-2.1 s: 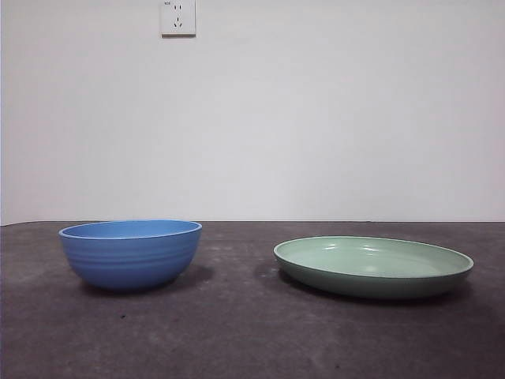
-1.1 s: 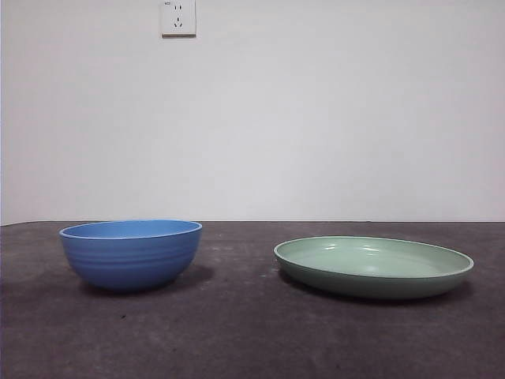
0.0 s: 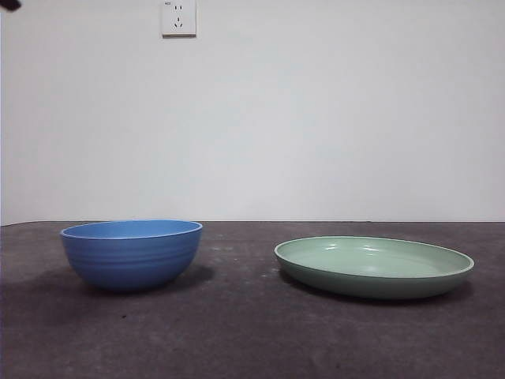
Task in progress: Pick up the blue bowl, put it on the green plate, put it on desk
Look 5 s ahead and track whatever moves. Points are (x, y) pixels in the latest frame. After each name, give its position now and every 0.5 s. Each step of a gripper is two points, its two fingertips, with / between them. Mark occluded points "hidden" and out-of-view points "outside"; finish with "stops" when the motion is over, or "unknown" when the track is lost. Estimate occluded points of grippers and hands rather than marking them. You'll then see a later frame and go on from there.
blue bowl: (131, 255) (131, 255) (131, 255) (131, 255) (131, 255) (131, 255) (136, 239) (247, 137) (347, 215) (361, 240) (371, 247)
left gripper: (13, 10)/(20, 5) outside (12, 88)/(61, 38) (30, 153)/(86, 131) (54, 235)/(108, 225) (64, 243)/(94, 239) (81, 227)/(92, 228) (190, 133)/(200, 132) (287, 208)/(296, 208) (300, 237)/(309, 234) (296, 214)/(322, 209)

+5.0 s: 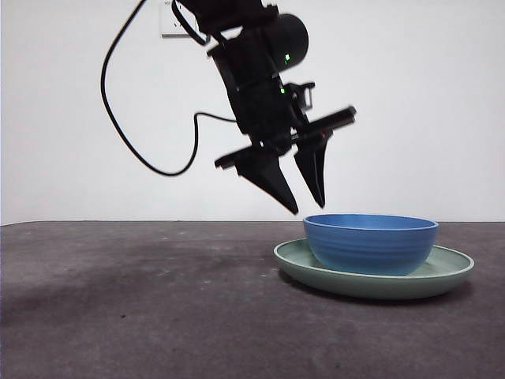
blue bowl: (371, 247) (371, 247) (371, 247) (371, 247) (371, 247) (371, 247) (371, 247) (371, 247) (372, 247) (373, 248) (366, 211)
green plate: (374, 268) (374, 268) (374, 268) (374, 268) (374, 268) (374, 268) (374, 268) (374, 268) (375, 268) (376, 269) (367, 232)
left gripper: (296, 213)/(323, 208) (239, 16)/(263, 2) (170, 16)/(186, 0) (122, 37)/(138, 0) stops
right gripper: outside outside outside outside outside (498, 112)/(503, 132) (458, 192)/(501, 210) (445, 245)/(486, 260) (448, 262)/(469, 270) (449, 264)/(459, 266) (438, 231)/(446, 233)

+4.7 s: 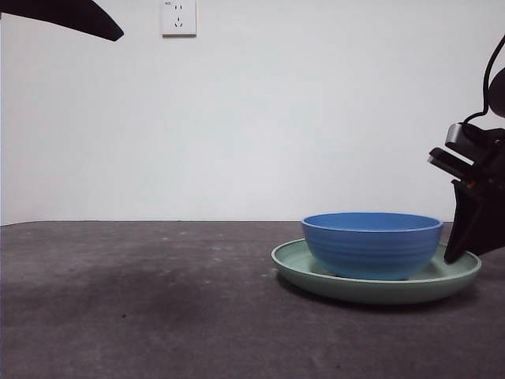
blue bowl: (372, 248) (360, 189) (313, 180) (270, 194) (253, 217) (254, 234) (256, 247) stops
green plate: (376, 270) (360, 209) (313, 202) (269, 219) (253, 242) (253, 259) (256, 271) stops
right gripper: (447, 262)/(456, 265) (432, 211)/(439, 215) (388, 200)/(396, 202) (349, 212)/(357, 215) (332, 235)/(339, 238) (329, 248)/(344, 253) (330, 254)/(353, 262) (342, 216)/(369, 229) (376, 106)/(403, 123) (423, 9)/(448, 36) (452, 0)/(476, 9)

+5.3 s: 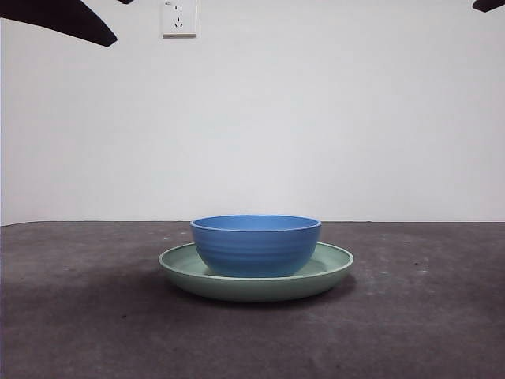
left gripper: (114, 43)/(130, 1) (120, 27)/(127, 15) (121, 26)/(127, 16) (121, 26)/(127, 16) outside outside outside outside outside outside outside

